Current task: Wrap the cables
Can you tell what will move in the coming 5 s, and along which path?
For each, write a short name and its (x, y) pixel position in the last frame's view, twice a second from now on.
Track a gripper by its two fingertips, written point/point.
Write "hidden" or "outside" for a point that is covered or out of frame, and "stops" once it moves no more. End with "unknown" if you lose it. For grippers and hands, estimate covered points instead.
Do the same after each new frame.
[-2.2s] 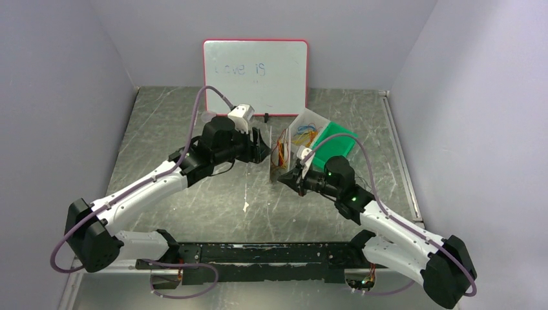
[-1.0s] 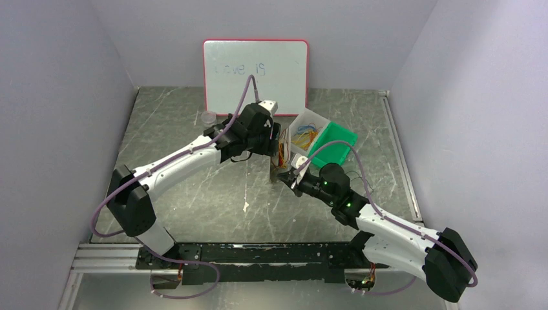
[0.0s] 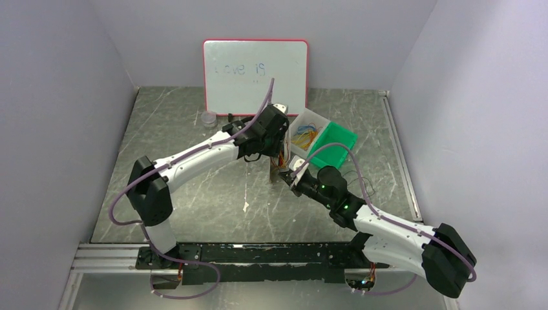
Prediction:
white cable spool: (280, 155) (280, 155) (280, 155) (279, 154) (277, 153) (273, 151) (263, 142) (248, 139) (249, 144) stops
thin black cable: (336, 181) (336, 181) (336, 181) (336, 181) (334, 179) (330, 178) (314, 177) (295, 184) (292, 187) (291, 186) (293, 181)
robot's left gripper: (268, 148)/(279, 151) (268, 150)/(278, 153) (268, 150)/(277, 152) (270, 150)/(275, 152) (272, 151)/(273, 151) (268, 148)/(268, 148) (250, 138)/(251, 138) (233, 136)/(234, 137) (236, 140)/(237, 140) (237, 145)/(238, 145) (231, 144)/(232, 144)
robot's right gripper: (278, 174)/(278, 174) (278, 174)/(278, 174) (278, 174)/(278, 174) (277, 175)/(277, 175) (271, 175)/(271, 175) (267, 179)/(272, 171) (272, 184)/(280, 173) (275, 196)/(286, 188) (268, 203)/(278, 192) (268, 203)/(273, 194) (276, 186)/(279, 184)

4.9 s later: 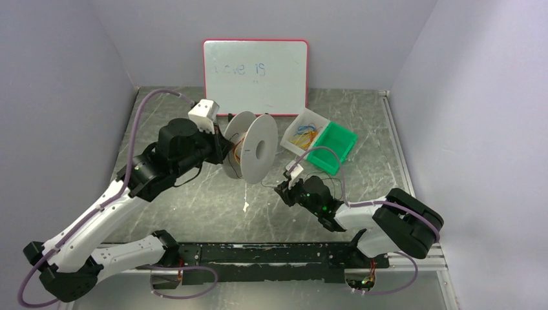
white cable spool: (249, 146) (247, 151) (246, 159) (244, 168) (242, 160) (241, 152) (238, 148) (237, 144) (236, 141) (236, 138) (235, 134)
thin black cable: (292, 182) (295, 178) (298, 177) (300, 176) (297, 174) (287, 177) (274, 181) (265, 187) (257, 193) (253, 194) (250, 195)
robot's left gripper: (232, 144)/(232, 144) (228, 148)/(228, 148) (232, 161)/(233, 162) (231, 166)/(232, 166) (228, 155)/(229, 156) (227, 147)/(228, 147) (226, 140)/(226, 141) (224, 143)/(225, 143) (224, 135)/(225, 135) (220, 127)/(221, 127) (222, 128)/(223, 128)
robot's right gripper: (275, 188)/(277, 186) (284, 175)/(284, 175) (291, 153)/(291, 153) (289, 135)/(289, 135) (277, 133)/(277, 133) (256, 141)/(256, 141) (240, 153)/(240, 153) (233, 163)/(233, 163) (221, 186)/(222, 185) (239, 194)/(243, 189) (231, 207)/(236, 201)

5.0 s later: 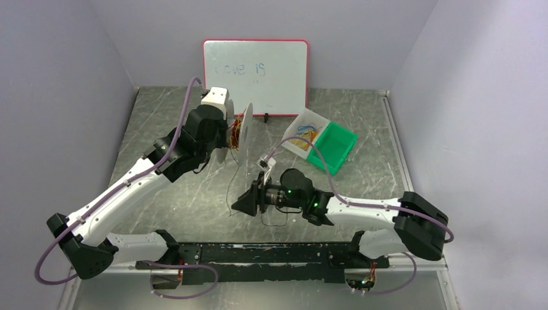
white cable spool: (235, 134) (234, 131) (232, 126) (235, 133) (240, 148) (246, 157) (254, 159) (259, 154) (257, 149) (256, 142) (253, 136)
thin black cable: (250, 195) (252, 190) (255, 185) (266, 177) (280, 170) (289, 169) (294, 166) (294, 164) (283, 168) (266, 172) (252, 179)
robot's left gripper: (222, 128)/(223, 128) (224, 128)/(224, 128) (217, 123)/(217, 123) (219, 129)/(219, 129) (222, 142)/(222, 143) (230, 152)/(230, 152) (241, 157)/(241, 158) (238, 155)/(239, 155) (236, 151)/(236, 152) (233, 148)/(234, 148) (227, 144)/(228, 144)
robot's right gripper: (232, 206)/(237, 200) (223, 215)/(227, 210) (240, 209)/(240, 209) (264, 187)/(264, 187) (277, 159)/(277, 159) (288, 144)/(288, 144) (293, 133)/(293, 133) (294, 139)/(294, 139) (275, 140)/(275, 140) (257, 152)/(257, 152) (240, 159)/(240, 159)

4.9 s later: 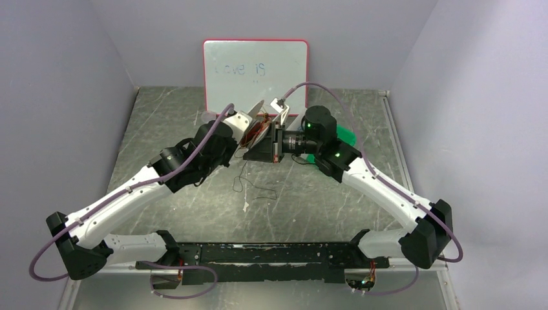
white cable spool: (254, 134) (247, 143) (242, 148) (239, 144) (239, 142) (241, 141) (242, 141) (242, 141) (240, 137) (244, 141) (250, 152)
thin black cable: (252, 177) (252, 186) (251, 190) (249, 183) (249, 179) (253, 178) (254, 179) (256, 178) (259, 175) (266, 167) (276, 163)
robot's left gripper: (228, 144)/(229, 144) (228, 142)/(229, 143) (229, 141)/(230, 142) (227, 138)/(228, 139) (226, 135)/(226, 135) (228, 134)/(228, 134) (229, 134)/(229, 134) (229, 134)/(229, 134) (223, 132)/(224, 132) (224, 137)/(224, 137) (230, 146)/(231, 146)
robot's right gripper: (243, 157)/(243, 157) (234, 165)/(236, 165) (237, 181)/(239, 180) (238, 195)/(242, 192) (258, 204)/(266, 197) (260, 209)/(266, 196) (254, 207)/(258, 193) (250, 201)/(253, 194) (258, 194)/(258, 194) (270, 173)/(270, 173) (283, 154)/(283, 154)

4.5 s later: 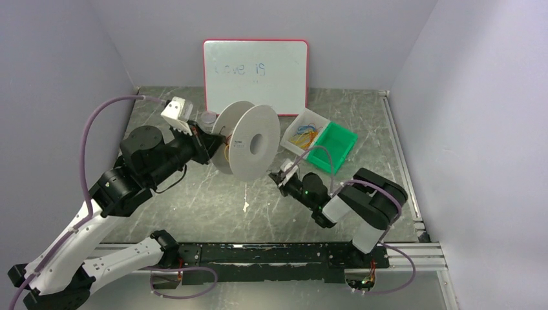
white cable spool: (244, 140) (250, 152) (255, 163) (254, 162) (252, 159) (250, 157) (243, 151) (238, 150) (235, 154) (237, 151) (244, 143)
thin black cable: (265, 167) (275, 163) (285, 159) (284, 158) (283, 157) (281, 157) (266, 167) (253, 179) (248, 190) (250, 193) (255, 188)
robot's left gripper: (223, 136)/(223, 136) (230, 146)/(230, 146) (237, 153)/(238, 153) (242, 159)/(242, 159) (240, 156)/(240, 156) (237, 151)/(237, 151) (232, 147)/(233, 147) (230, 144)/(230, 144) (224, 148)/(224, 149) (227, 141)/(227, 142) (229, 129)/(229, 129)
robot's right gripper: (270, 174)/(270, 174) (283, 154)/(283, 154) (295, 142)/(295, 142) (303, 136)/(303, 136) (289, 141)/(289, 141) (269, 140)/(269, 140) (246, 152)/(246, 152) (232, 163)/(232, 163) (227, 182)/(227, 182) (225, 197)/(226, 197) (248, 203)/(249, 203)

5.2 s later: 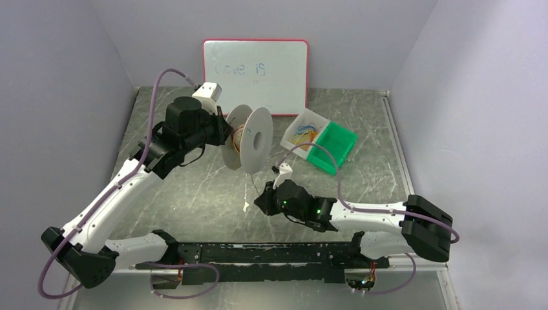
white cable spool: (247, 139) (248, 139) (243, 140) (231, 138) (227, 137) (228, 136) (230, 134) (231, 132) stops
thin black cable: (257, 186) (266, 177) (266, 179) (234, 198) (240, 193) (242, 190) (242, 188) (245, 184) stops
robot's left gripper: (231, 129)/(232, 129) (232, 129)/(232, 130) (223, 130)/(224, 130) (211, 131)/(212, 131) (208, 129)/(208, 129) (210, 129)/(211, 129) (211, 126)/(212, 126) stops
robot's right gripper: (255, 201)/(256, 200) (270, 195)/(272, 195) (282, 195)/(290, 194) (284, 190)/(295, 189) (272, 198)/(281, 194) (257, 198)/(262, 197) (249, 198)/(253, 200) (242, 198)/(245, 203) (245, 193)/(250, 194) (240, 204)/(248, 192) (237, 212)/(241, 199)

